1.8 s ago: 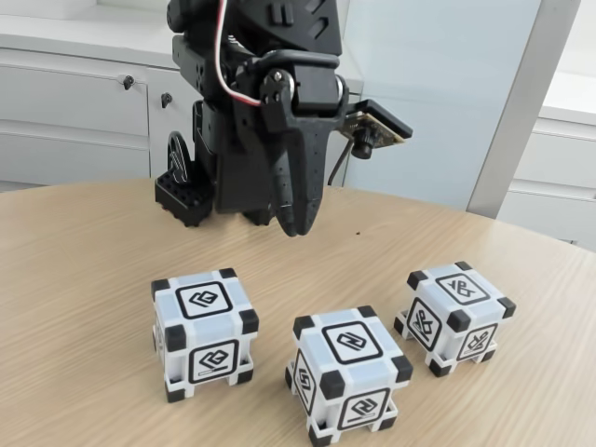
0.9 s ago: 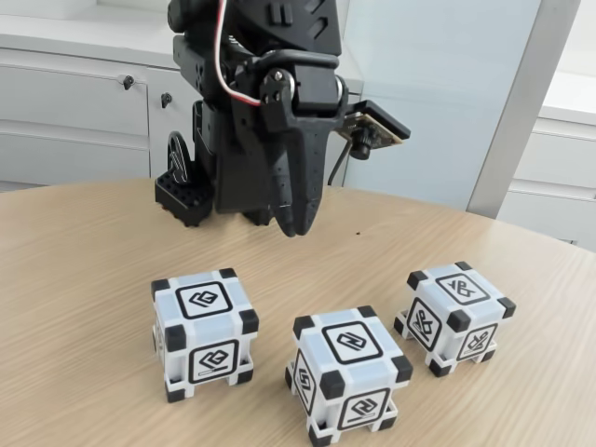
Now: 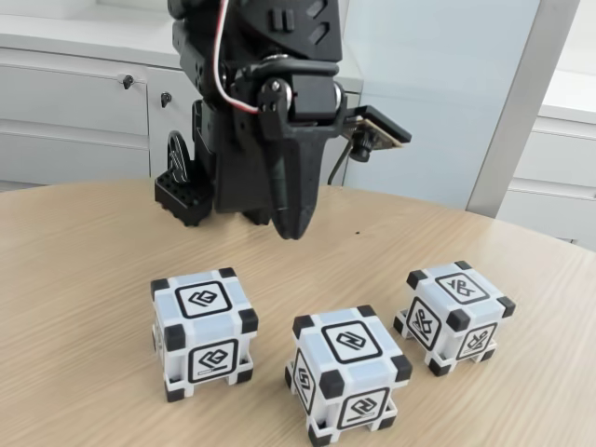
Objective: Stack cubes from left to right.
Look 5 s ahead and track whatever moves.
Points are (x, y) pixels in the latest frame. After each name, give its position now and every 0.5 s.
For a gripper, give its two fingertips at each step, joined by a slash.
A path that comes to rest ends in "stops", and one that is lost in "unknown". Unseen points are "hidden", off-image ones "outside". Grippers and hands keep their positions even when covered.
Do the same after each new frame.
white cube with crossed-loop symbol: (454, 317) (454, 317) (454, 317) (454, 317) (468, 321) (469, 322) (474, 315) (490, 279) (506, 243) (305, 220) (207, 203)
black robot gripper: (286, 237)/(296, 238) (325, 154)/(339, 150) (399, 197)/(500, 215) (414, 261)/(476, 333) (429, 271)/(517, 343) (433, 271)/(526, 343) (439, 267)/(534, 335) (453, 241)/(543, 295) (466, 216)/(552, 255) (298, 203)/(319, 233) (215, 193)/(206, 222)

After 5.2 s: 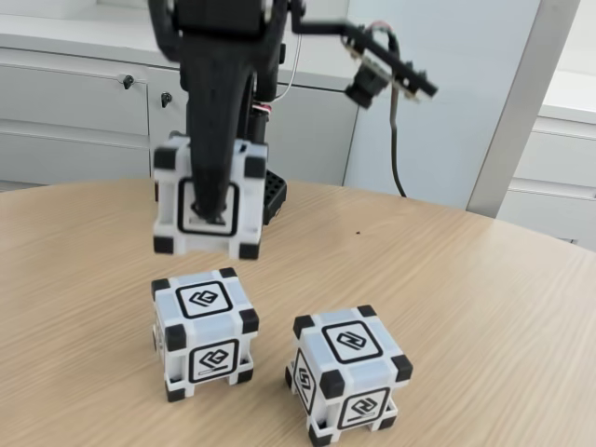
white cube with crossed-loop symbol: (210, 197) (175, 225) (193, 225) (232, 230) (232, 242) (204, 244) (204, 244) (199, 250) (199, 260) (199, 266) (199, 267)
black robot gripper: (217, 188)/(210, 220) (187, 214)/(169, 256) (199, 215)/(196, 257) (224, 219)/(251, 262) (224, 228)/(254, 275) (204, 230)/(220, 277) (204, 231)/(214, 280) (201, 235)/(209, 287) (200, 245)/(209, 299) (200, 250)/(221, 326) (223, 232)/(290, 291)

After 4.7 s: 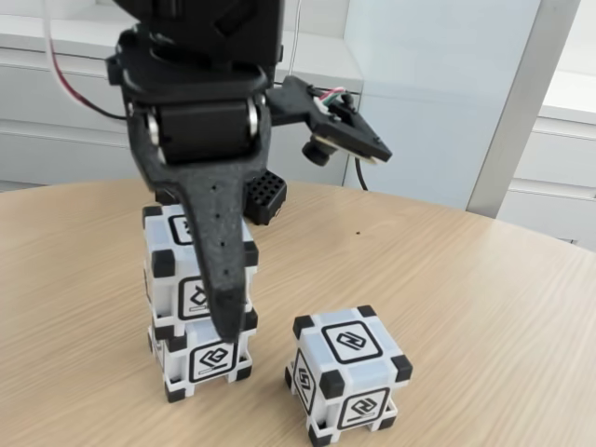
white cube with paperclip symbol: (348, 372) (348, 372) (348, 372) (348, 372) (348, 372) (348, 372) (348, 372) (347, 373) (346, 374) (344, 370) (337, 359)
black robot gripper: (199, 251)/(229, 341) (240, 219)/(331, 258) (280, 187)/(433, 175) (308, 219)/(443, 203) (359, 226)/(493, 240) (340, 258)/(451, 343) (324, 285)/(430, 395) (311, 305)/(390, 415) (297, 325)/(342, 430) (310, 325)/(357, 427) (332, 315)/(376, 398)

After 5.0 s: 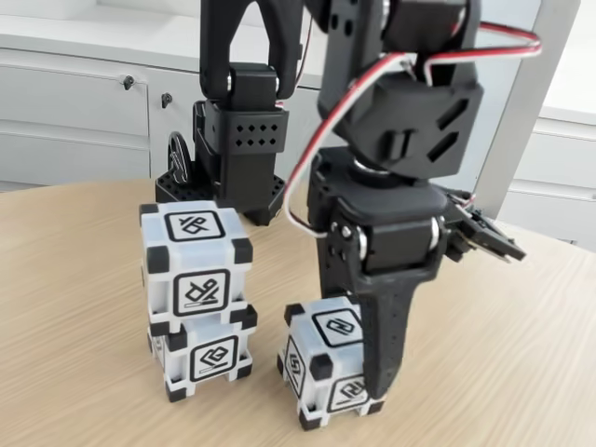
white cube with paperclip symbol: (337, 359) (305, 277) (272, 194) (239, 112) hidden hidden (147, 154) (156, 105) (165, 108) (179, 158) (188, 167)
black robot gripper: (332, 315)/(376, 398) (308, 244)/(343, 299) (283, 173)/(309, 200) (258, 102)/(276, 101) outside outside (184, 151)/(172, 170) (191, 111)/(184, 117) (193, 108)/(190, 114) (198, 152)/(200, 173) (199, 154)/(205, 173)

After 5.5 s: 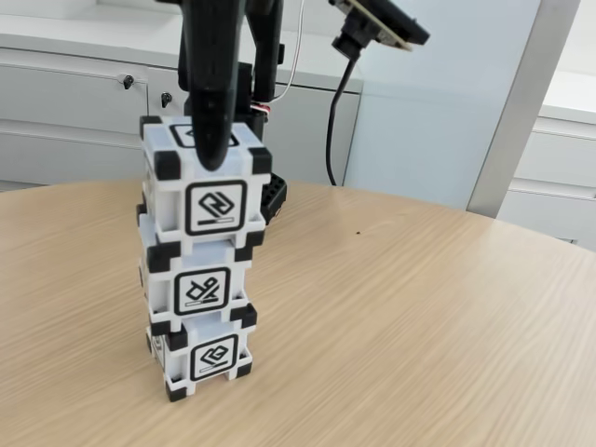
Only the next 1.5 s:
black robot gripper: (199, 154)/(211, 170) (271, 104)/(332, 68) outside (302, 133)/(316, 121)

